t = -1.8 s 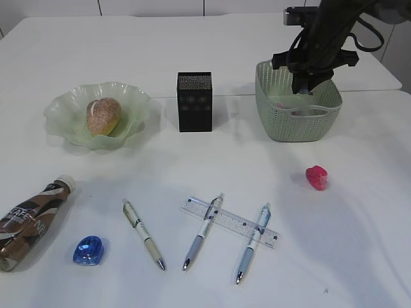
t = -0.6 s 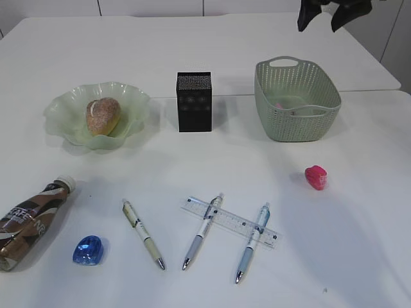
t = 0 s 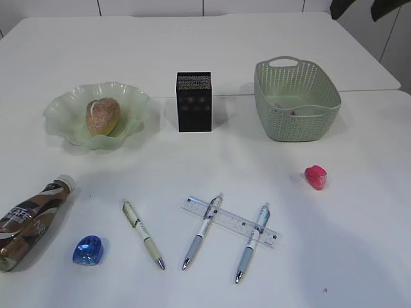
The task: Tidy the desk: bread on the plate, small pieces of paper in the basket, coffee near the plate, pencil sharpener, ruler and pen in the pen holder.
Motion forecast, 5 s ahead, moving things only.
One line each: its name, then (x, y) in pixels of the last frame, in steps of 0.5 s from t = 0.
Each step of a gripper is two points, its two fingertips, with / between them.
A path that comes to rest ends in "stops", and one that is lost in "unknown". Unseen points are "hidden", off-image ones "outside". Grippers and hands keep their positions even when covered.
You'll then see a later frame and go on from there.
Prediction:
brown coffee bottle: (31, 223) (31, 223) (31, 223) (31, 223) (31, 223) (30, 216) (29, 204) (28, 192) (24, 140) (24, 96) (40, 102)
robot's left gripper: outside outside outside/(26, 200) (13, 184)/(46, 196) (18, 201)/(49, 213) (17, 210)/(47, 222) (24, 214)/(41, 222) (26, 196)/(44, 202) (12, 140)/(33, 145) (6, 82)/(28, 87) (35, 97)/(56, 102)
robot's right gripper: (333, 14)/(369, 15) (353, 15)/(391, 18) (354, 13)/(393, 16) stops

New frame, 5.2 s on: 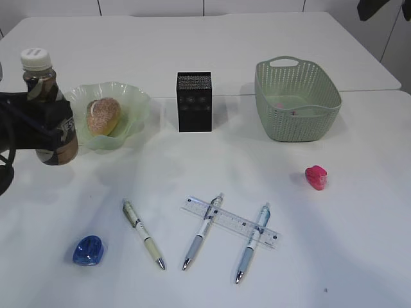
brown coffee bottle: (50, 110) (59, 122) (62, 145) (66, 148) (68, 148) (70, 148) stops
robot's left gripper: (47, 102)/(68, 108) (57, 115)/(76, 118) (60, 142)/(79, 144) (65, 142)/(84, 143) (65, 142)/(84, 143) (63, 139)/(90, 139) (61, 128)/(89, 130) (56, 118)/(85, 122) (41, 96)/(73, 101) (10, 80)/(45, 86) outside

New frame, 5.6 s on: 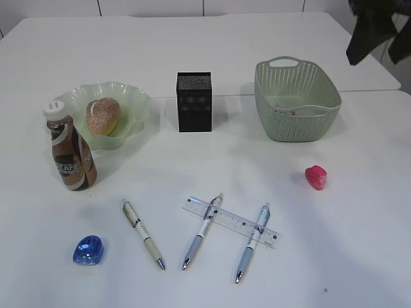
pink pencil sharpener: (316, 177) (316, 177) (316, 177) (316, 177) (316, 177) (316, 177) (316, 177) (316, 177) (318, 179) (316, 177) (288, 136)
robot's right gripper: (352, 55)/(389, 54) (343, 105)/(378, 103) (324, 147)/(353, 140) (313, 163)/(338, 154) (308, 169)/(332, 160) (305, 164)/(328, 155) (303, 176)/(326, 168) (305, 182)/(328, 172) (311, 181)/(322, 177) (317, 187)/(326, 183) (286, 142)/(296, 141)

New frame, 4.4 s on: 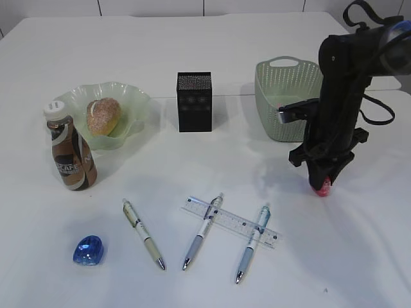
pink pencil sharpener: (321, 185) (295, 145) (258, 97) (229, 71) (206, 53) (203, 62) (202, 68) (202, 70) (203, 72) stops
robot's right gripper: (317, 187)/(326, 183) (291, 148)/(301, 146) (254, 99)/(264, 100) (226, 59)/(237, 58) (202, 49)/(212, 48) (199, 52)/(209, 51) (198, 67)/(208, 66) (198, 71)/(207, 70) (199, 76)/(208, 75) (199, 71)/(208, 69) (199, 74)/(208, 72)

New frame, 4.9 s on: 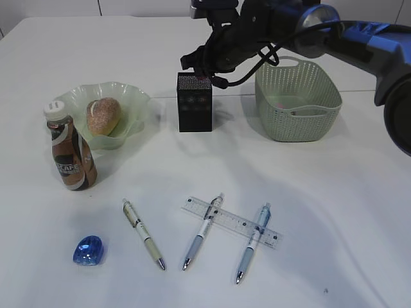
robot's left gripper: outside outside outside outside outside outside outside outside (26, 211)/(61, 218) (58, 236)/(91, 242) (70, 238)/(101, 243)
robot's right gripper: (199, 72)/(208, 70) (199, 75)/(208, 73) (197, 75)/(210, 73) (195, 73)/(212, 69) (205, 50)/(225, 46) (224, 29)/(246, 25) outside (302, 34)/(331, 28) (334, 66)/(364, 57) stops

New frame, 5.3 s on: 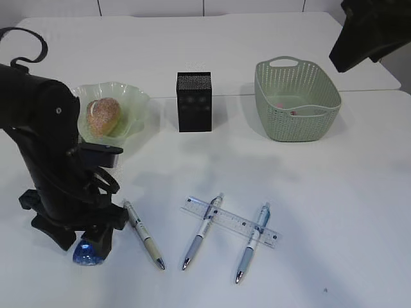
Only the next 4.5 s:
blue pencil sharpener: (88, 251) (88, 251) (88, 251) (88, 251) (88, 251) (88, 251) (87, 251) (86, 251) (91, 230) (109, 178)
robot's left gripper: (71, 247)/(102, 253) (74, 245)/(104, 251) (73, 244)/(103, 250) (70, 245)/(100, 251) (71, 248)/(99, 254) (72, 248)/(98, 253) (72, 249)/(98, 254) (73, 253)/(97, 258) (72, 254)/(91, 259) (93, 190)/(113, 193)

